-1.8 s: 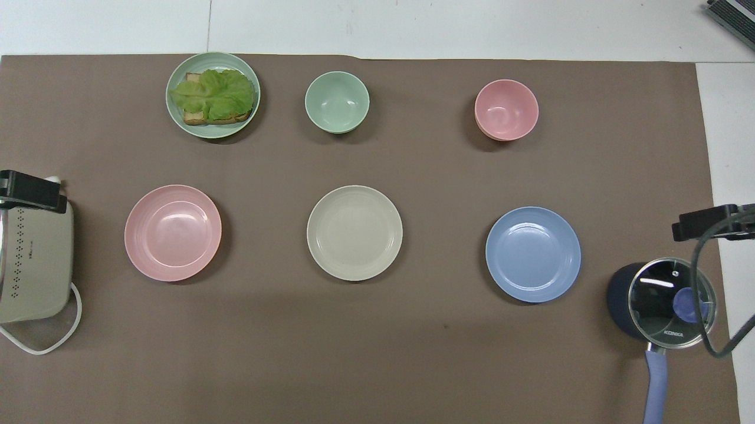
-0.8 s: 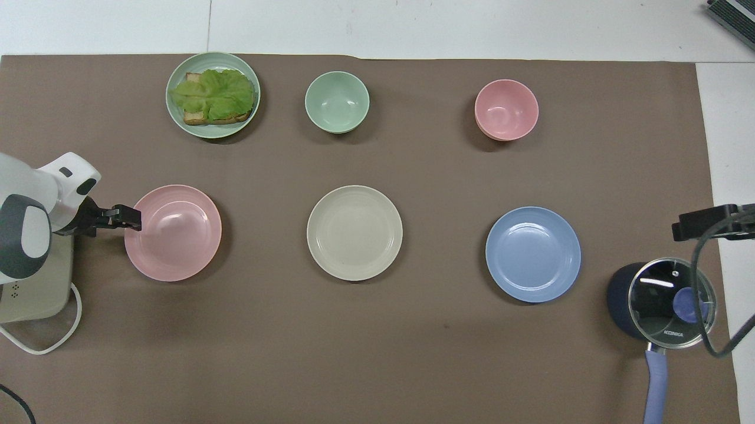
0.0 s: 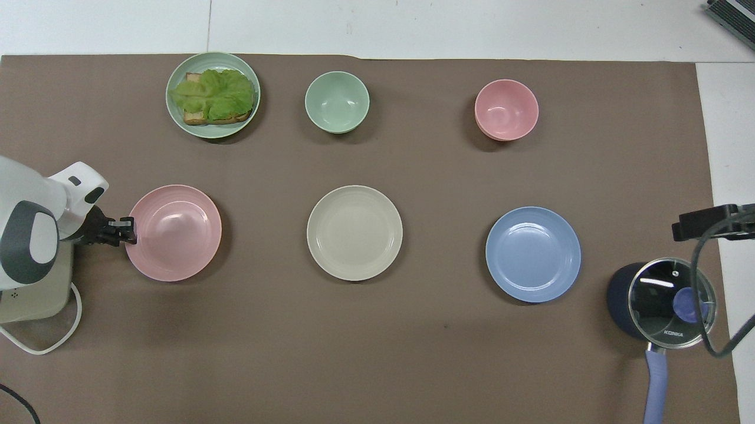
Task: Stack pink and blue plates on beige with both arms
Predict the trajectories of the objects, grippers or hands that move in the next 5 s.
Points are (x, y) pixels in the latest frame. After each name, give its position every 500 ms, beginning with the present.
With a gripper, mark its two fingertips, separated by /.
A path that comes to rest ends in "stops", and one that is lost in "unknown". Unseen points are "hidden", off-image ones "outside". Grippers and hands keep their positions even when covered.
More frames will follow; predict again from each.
pink plate: (172, 233) (176, 232) (223, 224) (328, 227) (353, 230) stops
robot's left gripper: (124, 249)/(121, 250) (120, 240)/(118, 240) (203, 231)/(200, 232) (288, 236)/(286, 237) (311, 242)/(309, 243) (320, 240)/(302, 245) (281, 216)/(237, 225) (138, 197)/(84, 202) (75, 190)/(5, 193) (69, 194)/outside (69, 194)/outside
robot's right gripper: (752, 230)/(680, 232) (752, 230)/(680, 232) (752, 230)/(680, 232) (752, 230)/(680, 232) (752, 230)/(680, 232) (752, 230)/(680, 232) (752, 230)/(680, 232) (752, 230)/(680, 232) (752, 230)/(680, 232) (727, 226)/(660, 228) (641, 225)/(592, 236)

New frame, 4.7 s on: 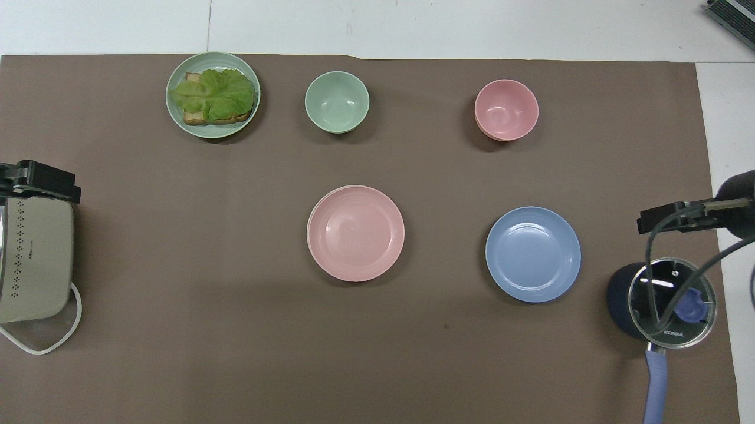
blue plate: (533, 254) (533, 254) (533, 254) (533, 254) (533, 257) (522, 241) (495, 198) (431, 185) (366, 207) (352, 230) (355, 232)
robot's right gripper: (691, 221)/(632, 227) (624, 233)/(580, 245) (607, 243)/(568, 255) (592, 249)/(556, 261) (576, 250)/(568, 253) (581, 234)/(579, 234) (564, 192)/(562, 193) (467, 191)/(465, 190) (399, 223)/(397, 223) (398, 239)/(396, 239) (399, 238)/(397, 238)

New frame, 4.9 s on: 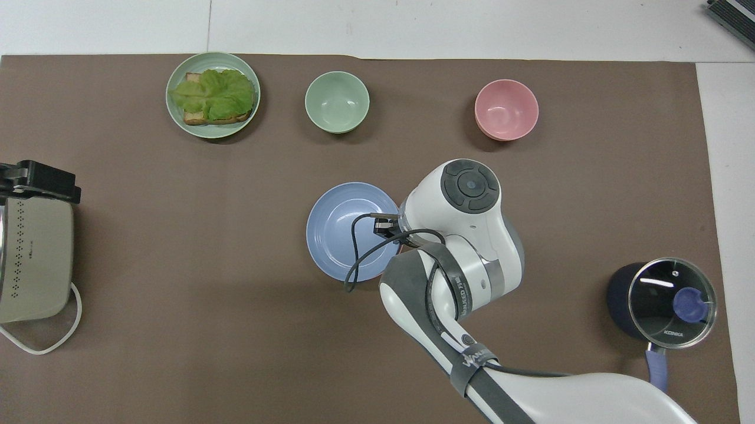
robot's right gripper: (399, 239)/(397, 239) (409, 234)/(387, 231) (466, 186)/(422, 182) (585, 163)/(531, 159) (698, 170)/(632, 166) (724, 197)/(654, 194) (729, 203)/(658, 203) (749, 211)/(678, 215) (744, 213)/(674, 216) (743, 220)/(673, 223) (740, 220)/(670, 223)

